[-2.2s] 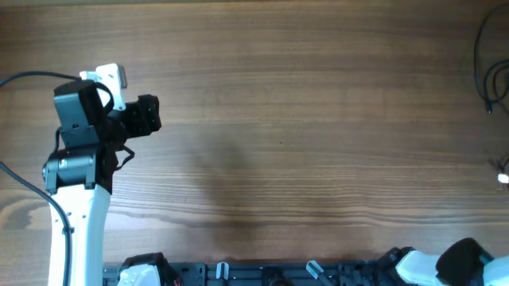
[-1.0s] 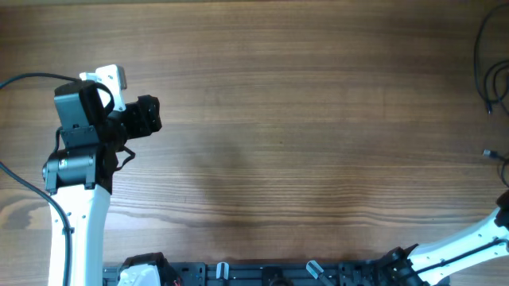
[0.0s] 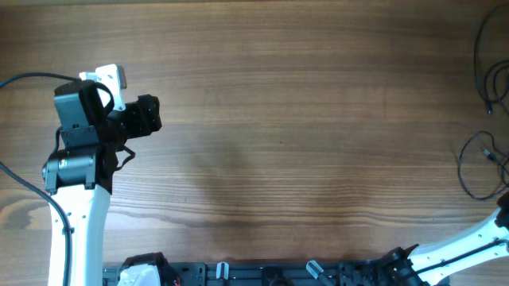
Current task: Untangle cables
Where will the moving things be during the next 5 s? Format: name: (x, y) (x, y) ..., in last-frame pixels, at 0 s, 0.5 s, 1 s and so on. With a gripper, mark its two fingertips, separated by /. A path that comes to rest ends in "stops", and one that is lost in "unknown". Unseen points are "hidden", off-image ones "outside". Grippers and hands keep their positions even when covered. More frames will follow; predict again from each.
robot's left gripper: (125, 106)/(157, 101) (125, 104)/(156, 99) (122, 95)/(155, 90) (107, 89)/(147, 87) (128, 80)/(168, 83) (139, 68)/(183, 69) (145, 46)/(187, 47) (158, 32)/(198, 35) (173, 47)/(209, 51) (171, 47)/(207, 50) (169, 49)/(202, 50)
robot's right gripper: outside outside outside outside (400, 22)/(456, 33) (352, 9)/(405, 13) (333, 11)/(381, 14) (321, 34)/(362, 37) (312, 40)/(352, 43) (311, 41)/(352, 44) (302, 51)/(341, 53)

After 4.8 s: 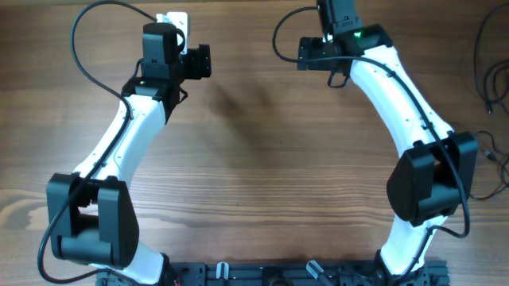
robot's left gripper: (171, 48)/(206, 50) (166, 52)/(201, 53) (164, 54)/(203, 53) (164, 73)/(202, 73) (164, 68)/(203, 68) (164, 68)/(203, 68) (164, 68)/(203, 68) (164, 68)/(203, 68) (159, 68)/(199, 66) (149, 115)/(187, 109) (140, 140)/(179, 134)
robot's right gripper: (305, 57)/(344, 58) (303, 50)/(342, 52) (304, 54)/(342, 56) (302, 66)/(341, 68) stops

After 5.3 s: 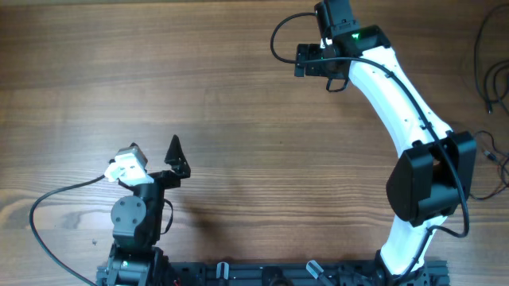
robot's left gripper: (136, 144)/(175, 137) (133, 147)/(172, 141) (133, 152)/(170, 145) (131, 155)/(169, 147) (130, 155)/(169, 148) stops
robot's right gripper: (301, 65)/(340, 68) (301, 65)/(340, 68) (301, 65)/(340, 68) (301, 65)/(340, 68) (301, 65)/(340, 68) (301, 63)/(339, 66) (301, 63)/(339, 66) (301, 63)/(339, 66) (301, 63)/(339, 66) (311, 47)/(351, 51) (340, 68)/(381, 76)

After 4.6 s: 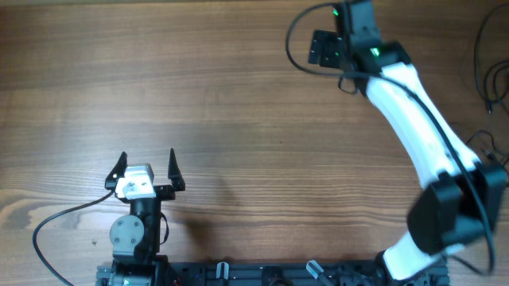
robot's right gripper: (320, 45)/(360, 50) (344, 81)/(385, 89) (361, 121)/(399, 128) (364, 137)/(401, 144) (371, 142)/(408, 149) (379, 141)/(416, 148) (380, 142)/(417, 147) (377, 143)/(416, 146) (373, 145)/(419, 144) stops

